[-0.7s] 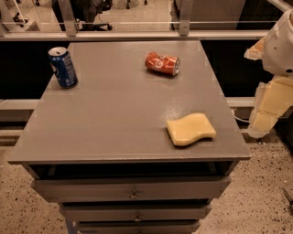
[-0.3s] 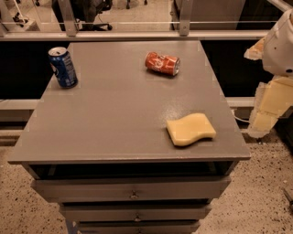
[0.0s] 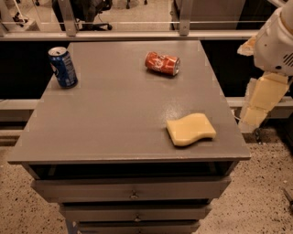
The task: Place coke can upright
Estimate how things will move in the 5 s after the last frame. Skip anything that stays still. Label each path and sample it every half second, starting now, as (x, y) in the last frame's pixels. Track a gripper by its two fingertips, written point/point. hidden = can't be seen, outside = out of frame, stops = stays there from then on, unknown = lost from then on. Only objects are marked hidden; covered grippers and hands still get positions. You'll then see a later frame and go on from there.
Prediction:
red coke can: (163, 64) (163, 64) (163, 64) (163, 64) (163, 64) (163, 64) (163, 64) (161, 63) (157, 61) (158, 53) (161, 42)
robot gripper: (245, 130)/(239, 51) (215, 93)/(219, 50) (188, 76)/(197, 49) (164, 69)/(175, 48) (152, 68)/(164, 49) (146, 72)/(159, 53) (144, 75)/(158, 56) (144, 76)/(156, 58) (145, 71)/(153, 60) (145, 62)/(153, 50) (147, 51)/(155, 38)

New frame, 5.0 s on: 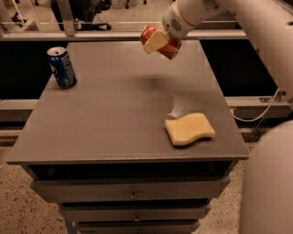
red coke can: (161, 42) (168, 37) (168, 39) (163, 44) (161, 53) (163, 62) (166, 67) (170, 70) stops
robot gripper: (147, 51)/(155, 38) (153, 44)/(162, 27) (154, 45)/(162, 26) (152, 50)/(159, 31) (151, 59)/(158, 39) (153, 66)/(160, 48) (156, 71)/(164, 55) (160, 76)/(168, 60) (172, 83)/(179, 58) (187, 89)/(193, 53) (202, 87)/(206, 47)

